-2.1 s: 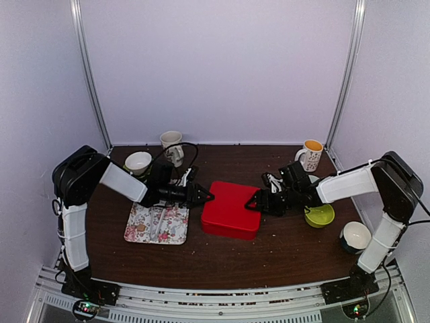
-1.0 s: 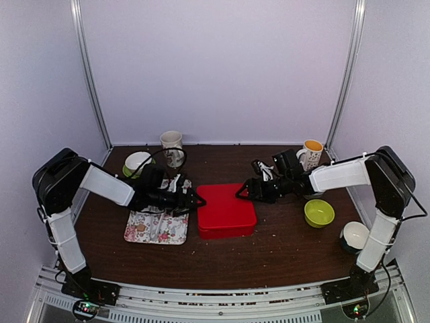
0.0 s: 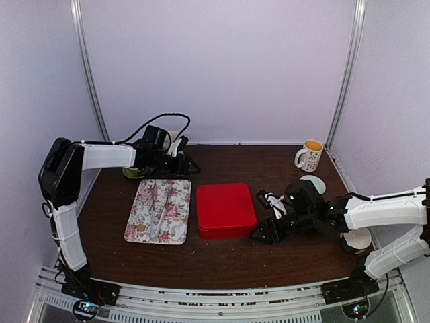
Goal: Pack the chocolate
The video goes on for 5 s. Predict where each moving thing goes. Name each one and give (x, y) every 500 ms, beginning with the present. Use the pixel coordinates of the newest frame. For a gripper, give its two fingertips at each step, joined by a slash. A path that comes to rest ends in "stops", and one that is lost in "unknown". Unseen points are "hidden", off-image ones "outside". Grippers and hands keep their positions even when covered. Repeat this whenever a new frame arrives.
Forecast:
red square lid: (226, 205) (226, 205) (226, 205) (229, 204) (231, 199) (232, 197) (232, 197) (232, 197) (232, 202) (229, 207) (227, 208)
red box of chocolates: (226, 211) (226, 211) (226, 211) (228, 210) (230, 206) (231, 204) (231, 204) (231, 204) (232, 208) (229, 213) (227, 214)
robot's left gripper: (190, 173)/(200, 171) (199, 171)/(199, 171) (202, 184)/(202, 184) (196, 200)/(197, 200) (194, 208)/(194, 208) (184, 200)/(190, 199) (194, 215)/(196, 214) (202, 218)/(203, 217) (203, 222)/(204, 222) (196, 217)/(197, 217) (188, 205)/(195, 200)
robot's right gripper: (249, 236)/(259, 231) (257, 256)/(257, 256) (248, 239)/(248, 239) (254, 226)/(254, 226) (257, 214)/(257, 214) (260, 207)/(271, 204) (227, 169)/(246, 166) (221, 178)/(237, 177) (225, 186)/(239, 183) (230, 198)/(245, 196) (228, 199)/(243, 198)

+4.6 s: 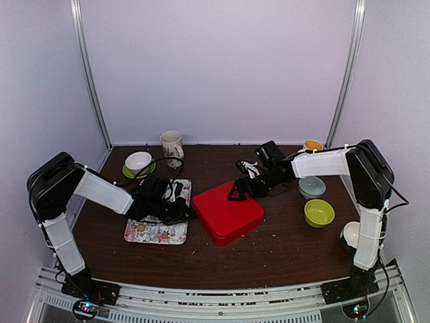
robot's left gripper: (194, 216)/(196, 216) (187, 206)/(197, 198) (191, 205)/(197, 200) (193, 200)/(196, 197) (190, 203)/(202, 195) (187, 176)/(203, 175) (194, 185)/(208, 189) (198, 187)/(210, 190) (202, 191)/(212, 192) (205, 196)/(214, 196) (206, 196)/(214, 195)
robot's right gripper: (229, 199)/(244, 197) (228, 199)/(243, 198) (228, 199)/(243, 198) (228, 199)/(243, 198) (228, 194)/(245, 192) (252, 196)/(275, 194) (259, 215)/(280, 223) (260, 207)/(275, 221) (255, 209)/(267, 223) (248, 213)/(259, 227) (246, 212)/(257, 225)

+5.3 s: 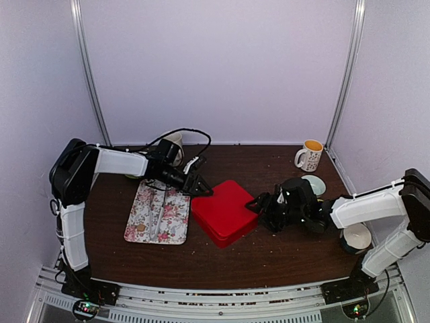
red square lid: (226, 209) (228, 205) (228, 206) (231, 207) (234, 207) (237, 206) (240, 204) (239, 203) (240, 200) (236, 192) (227, 187)
robot's left gripper: (206, 195)/(213, 194) (206, 192)/(213, 192) (202, 201)/(210, 198) (205, 203)/(214, 200) (201, 207)/(212, 203) (205, 198)/(215, 195) (210, 201)/(220, 197) (216, 205)/(223, 202) (220, 201)/(223, 199) (213, 200)/(215, 198) (210, 184)/(210, 182)
robot's right gripper: (246, 205)/(257, 219) (247, 204)/(258, 216) (244, 197)/(254, 206) (241, 196)/(252, 203) (241, 197)/(254, 203) (259, 202)/(274, 209) (253, 209)/(264, 217) (252, 208)/(263, 216) (253, 210)/(264, 216) (249, 196)/(261, 201) (250, 179)/(262, 182)

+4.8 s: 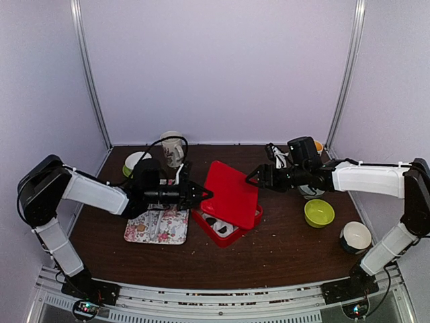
red square lid: (230, 194) (225, 179) (219, 172) (217, 168) (216, 161) (217, 156) (217, 159) (216, 171) (216, 190) (220, 202) (223, 205)
robot's left gripper: (211, 196)/(212, 194) (208, 181)/(208, 179) (201, 175)/(201, 173) (199, 174)/(199, 172) (198, 167)/(198, 165) (197, 161)/(197, 160) (198, 161)/(196, 157) (200, 186)/(201, 179) (200, 211)/(206, 204) (197, 224)/(205, 214) (189, 230)/(198, 218)
robot's right gripper: (246, 180)/(260, 184) (250, 181)/(262, 184) (250, 174)/(261, 179) (246, 172)/(256, 178) (242, 163)/(245, 170) (242, 162)/(244, 170) (244, 157)/(244, 160) (242, 163)/(242, 165) (239, 182)/(240, 184) (242, 192)/(243, 193) (244, 193)/(246, 195)

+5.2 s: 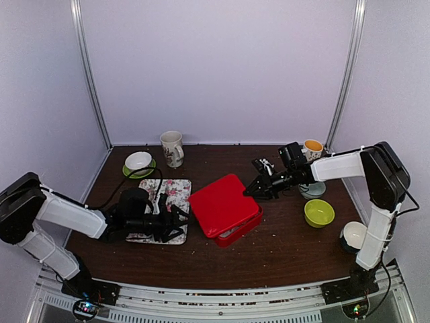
red square lid: (224, 205) (225, 205) (228, 206) (228, 207) (229, 208) (230, 208) (230, 208) (230, 209) (231, 211) stops
robot's left gripper: (183, 230)/(193, 219) (175, 216)/(191, 210) (175, 197)/(191, 201) (195, 188)/(206, 190) (200, 198)/(206, 199) (202, 198)/(208, 199) (203, 198)/(209, 199) (204, 198)/(210, 199) (203, 212)/(211, 211) (197, 215)/(209, 212) (196, 202)/(210, 198)
robot's right gripper: (245, 194)/(246, 195) (246, 193)/(248, 195) (248, 195)/(251, 196) (249, 195)/(253, 197) (251, 194)/(256, 196) (257, 193)/(270, 194) (258, 211)/(269, 215) (255, 208)/(262, 212) (249, 195)/(259, 199) (258, 187)/(276, 190) (258, 208)/(275, 213)

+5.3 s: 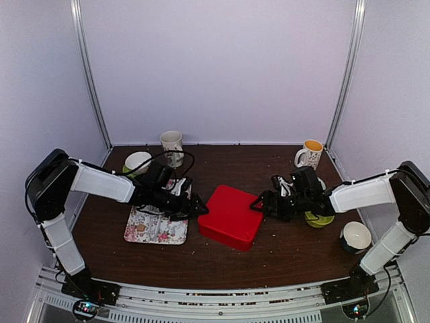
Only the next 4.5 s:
red square lid: (232, 213) (232, 210) (232, 208) (232, 208) (232, 208) (232, 208) (231, 209) (227, 206) (224, 206) (222, 208)
red box of chocolates: (232, 219) (232, 216) (232, 214) (232, 214) (232, 214) (232, 214) (231, 215) (227, 212) (224, 213) (222, 214)
robot's left gripper: (192, 217)/(208, 212) (200, 228)/(216, 221) (207, 227)/(223, 221) (190, 208)/(202, 203) (194, 204)/(200, 201) (197, 199)/(200, 197) (198, 197)/(200, 196) (187, 197)/(190, 196) (178, 189)/(188, 187) (165, 193)/(184, 191)
robot's right gripper: (250, 207)/(266, 215) (239, 198)/(255, 207) (235, 190)/(251, 196) (243, 191)/(260, 195) (243, 192)/(260, 196) (243, 199)/(257, 202) (244, 201)/(258, 204) (248, 203)/(261, 206) (240, 223)/(252, 225) (246, 208)/(260, 211)

